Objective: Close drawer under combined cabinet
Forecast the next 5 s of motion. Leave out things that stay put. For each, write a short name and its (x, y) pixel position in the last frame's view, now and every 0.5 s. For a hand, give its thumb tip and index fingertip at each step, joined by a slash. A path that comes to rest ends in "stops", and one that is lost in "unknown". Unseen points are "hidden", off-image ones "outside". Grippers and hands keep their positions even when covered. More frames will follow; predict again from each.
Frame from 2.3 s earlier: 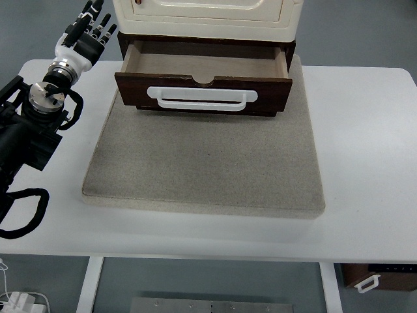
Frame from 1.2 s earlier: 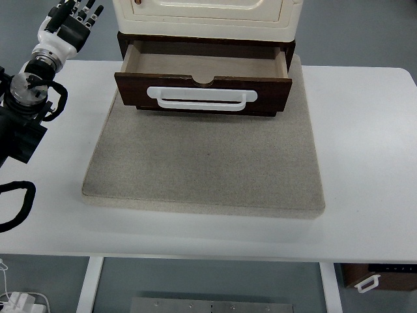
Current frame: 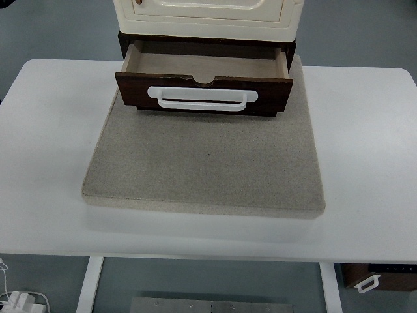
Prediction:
dark wooden drawer with white handle: (204, 78) (204, 78) (204, 78) (204, 78) (204, 78) (204, 78) (204, 76) (205, 71) (205, 67) (205, 63) (205, 61)
black and white robot hand: outside outside outside (298, 121)/(350, 39) (262, 192)/(312, 135) (232, 190)/(276, 143) (209, 181)/(247, 141) (203, 158)/(234, 116) (199, 143)/(226, 101) (196, 129)/(219, 86) (197, 123)/(220, 79)

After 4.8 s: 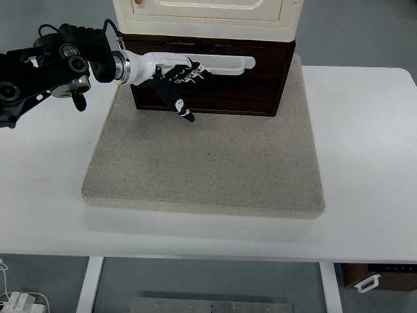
black and white robot hand: (194, 121)/(214, 78) (203, 126)/(229, 79) (235, 86)/(277, 22) outside outside outside outside outside (46, 5)/(59, 0) (60, 11)/(71, 0) (67, 16)/(79, 0)

